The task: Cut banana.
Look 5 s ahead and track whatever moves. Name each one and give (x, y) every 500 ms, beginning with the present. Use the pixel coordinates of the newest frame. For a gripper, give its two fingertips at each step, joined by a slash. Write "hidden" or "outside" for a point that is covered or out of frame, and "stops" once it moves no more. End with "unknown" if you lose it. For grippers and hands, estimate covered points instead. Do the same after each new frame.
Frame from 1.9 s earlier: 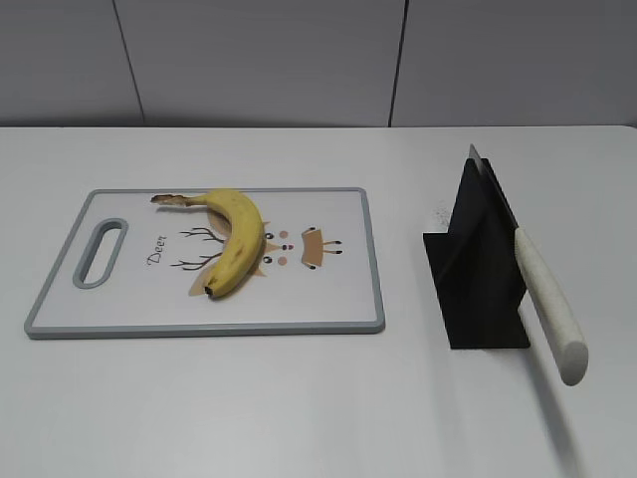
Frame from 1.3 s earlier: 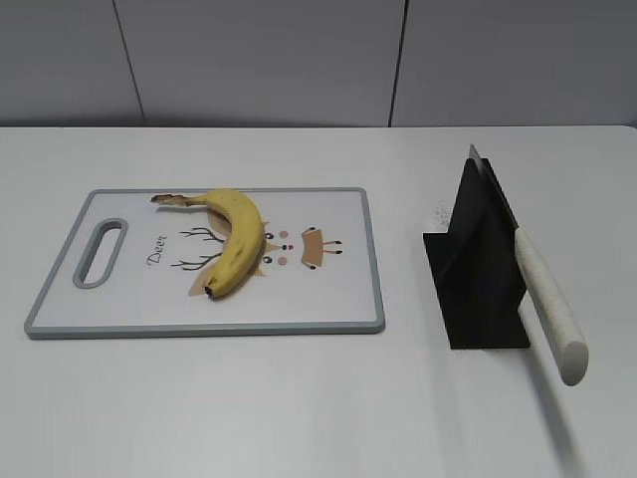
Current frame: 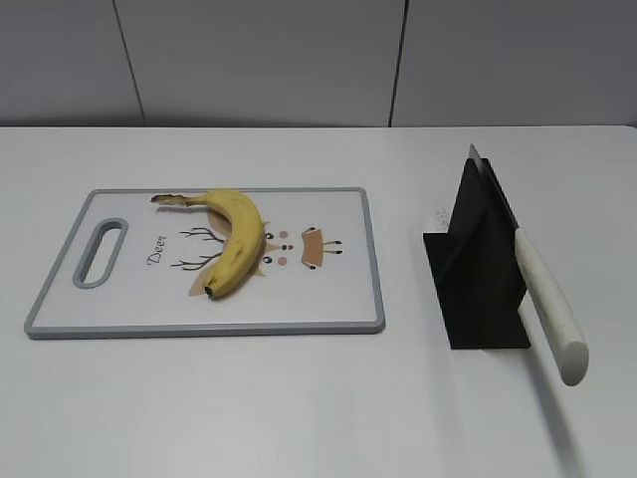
white-handled knife: (526, 259) (526, 259) (526, 259) (526, 259) (526, 259) (526, 259) (526, 260) (526, 261) (527, 262) (535, 254) (547, 240)
robot's right gripper: outside outside outside outside (593, 287)/outside (513, 312)/(595, 307) (509, 325)/(576, 317) (519, 329)/(555, 326) (529, 332)/(552, 331) (533, 321)/(556, 320) (543, 288)/(567, 289)

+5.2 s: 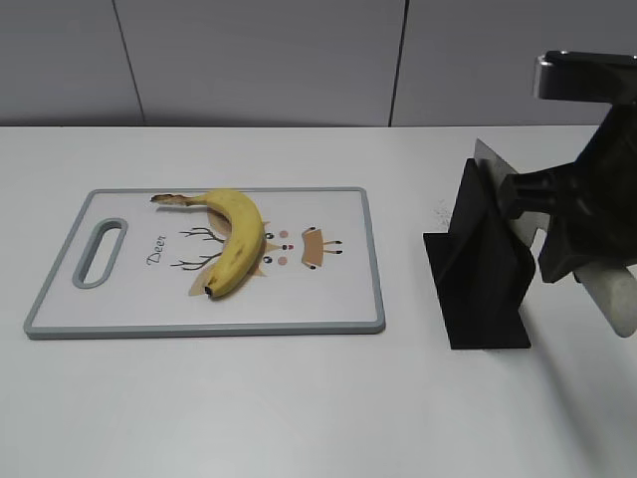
white-handled knife: (552, 234) (564, 205) (584, 139) (555, 66) (447, 51) (339, 95) (257, 141) (234, 152) (228, 165) (236, 179) (251, 198)
robot's left gripper: outside outside outside outside outside outside (27, 96)/(27, 159) (75, 113)/(74, 171) (97, 132)/(97, 178) (114, 178)/(114, 182) (144, 202)/(144, 206)
robot's right gripper: (551, 270)/(576, 272) (574, 245)/(600, 248) (605, 188)/(631, 191) (582, 125)/(605, 121) (489, 91)/(503, 79) (403, 129)/(407, 116) (329, 158)/(330, 145) (311, 182)/(311, 171) (294, 180)/(295, 169) (312, 188)/(314, 177) (324, 221)/(327, 210)

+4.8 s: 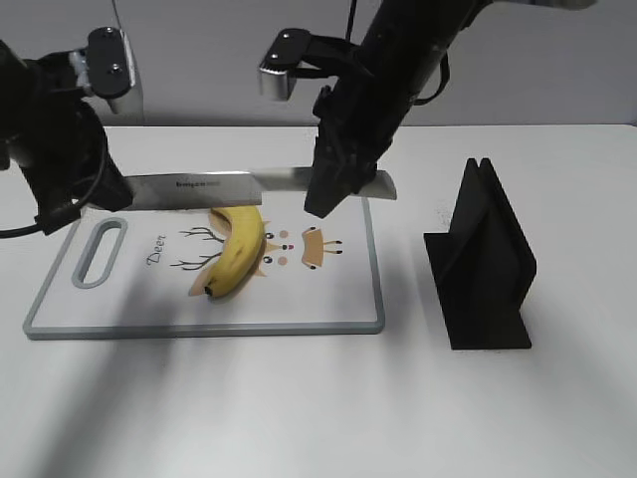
white-handled knife: (241, 189) (259, 217) (259, 247) (257, 244) (259, 249) (256, 263) (255, 271) (256, 245) (257, 212) (261, 203) (278, 153)
robot's left gripper: (128, 199)/(128, 202) (162, 232)/(162, 234) (164, 259)/(164, 261) (166, 253)/(166, 256) (171, 262)/(171, 265) (174, 278)/(173, 280) (173, 277)/(173, 279) (166, 253)/(166, 255) (157, 230)/(157, 232) (160, 174)/(162, 232) (97, 74)/(131, 138)
robot's right gripper: (316, 208)/(320, 197) (333, 238)/(337, 227) (331, 261)/(335, 251) (333, 260)/(337, 249) (335, 265)/(339, 254) (332, 288)/(337, 276) (331, 296)/(336, 284) (331, 257)/(336, 244) (333, 230)/(338, 217) (329, 224)/(332, 215) (333, 178)/(337, 169)

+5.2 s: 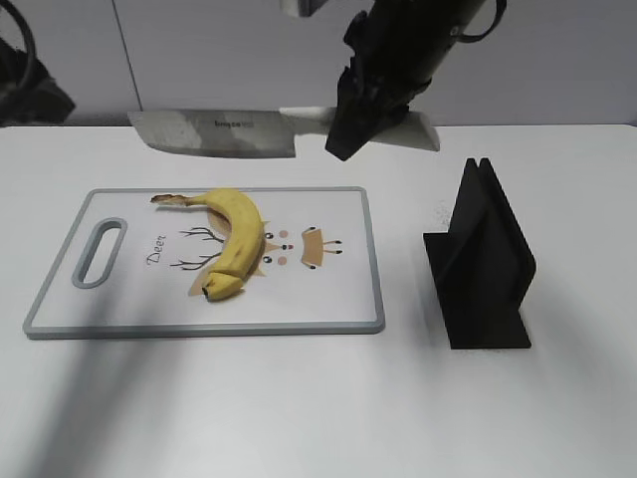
white-handled knife: (285, 132) (311, 106) (384, 112) (487, 144) (546, 165) (551, 173) (541, 180) (529, 200) (519, 226) (519, 242) (519, 242)
robot's left gripper: (19, 61)/(70, 119) outside outside outside stops
robot's right gripper: (337, 153)/(343, 143) (355, 136)/(366, 128) (404, 150)/(421, 147) (491, 173)/(512, 173) (556, 194)/(580, 196) (555, 195)/(579, 197) (538, 209)/(560, 210) (523, 230)/(545, 231) (514, 254)/(539, 255) (480, 252)/(556, 251) (532, 220)/(617, 195)

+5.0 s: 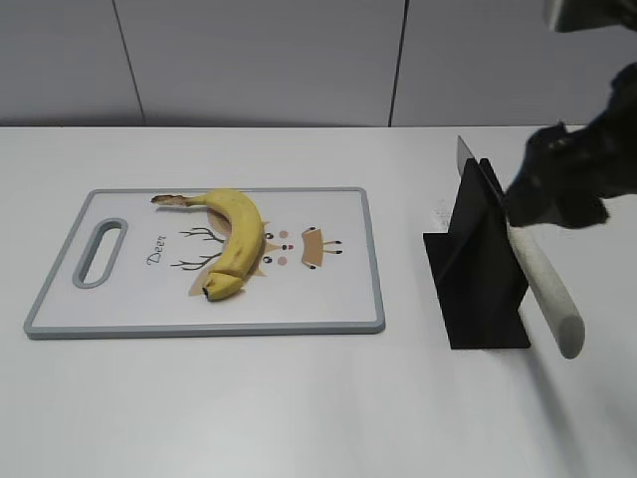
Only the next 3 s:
robot's right gripper: (518, 211)/(603, 190) outside outside outside stops

